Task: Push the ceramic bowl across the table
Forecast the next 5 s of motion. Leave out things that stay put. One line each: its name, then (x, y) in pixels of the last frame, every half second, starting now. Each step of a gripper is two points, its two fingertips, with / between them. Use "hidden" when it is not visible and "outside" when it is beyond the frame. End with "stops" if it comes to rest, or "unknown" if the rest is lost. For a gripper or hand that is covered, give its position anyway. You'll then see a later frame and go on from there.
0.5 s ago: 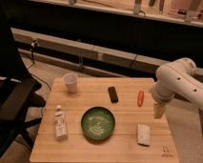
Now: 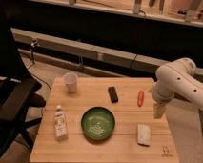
robot's right gripper: (157, 117)/(151, 94) (157, 117)/(151, 94) (157, 117)/(151, 94) (156, 117)/(151, 94) (155, 118)/(149, 95) (154, 118)/(148, 95) (152, 118)/(147, 95) (151, 118)/(145, 96) (150, 118)/(144, 96) (149, 119)/(143, 96) (148, 119)/(142, 97)

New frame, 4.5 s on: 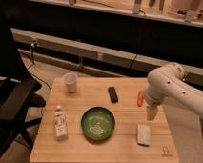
robot's right gripper: (149, 119)/(143, 96) (148, 119)/(142, 97) (147, 119)/(141, 97) (146, 119)/(140, 98) (145, 119)/(139, 98) (144, 119)/(138, 98) (143, 120)/(137, 98) (142, 120)/(136, 99) (141, 119)/(135, 99) stops

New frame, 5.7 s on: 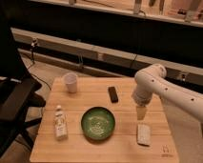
robot's right gripper: (139, 119)/(133, 99) (139, 118)/(133, 98) (138, 118)/(132, 98) (138, 118)/(132, 98) (137, 118)/(131, 98) (137, 117)/(131, 98) (136, 117)/(130, 98) (135, 117)/(129, 97) (135, 116)/(129, 97) stops

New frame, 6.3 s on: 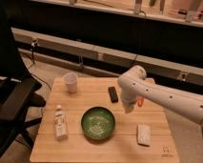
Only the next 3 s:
robot's right gripper: (127, 114)/(124, 108) (123, 117)/(122, 116) (122, 118)/(122, 117) (121, 118)/(120, 117) (120, 117)/(119, 116) (119, 117)/(118, 116) (117, 118)/(116, 117)

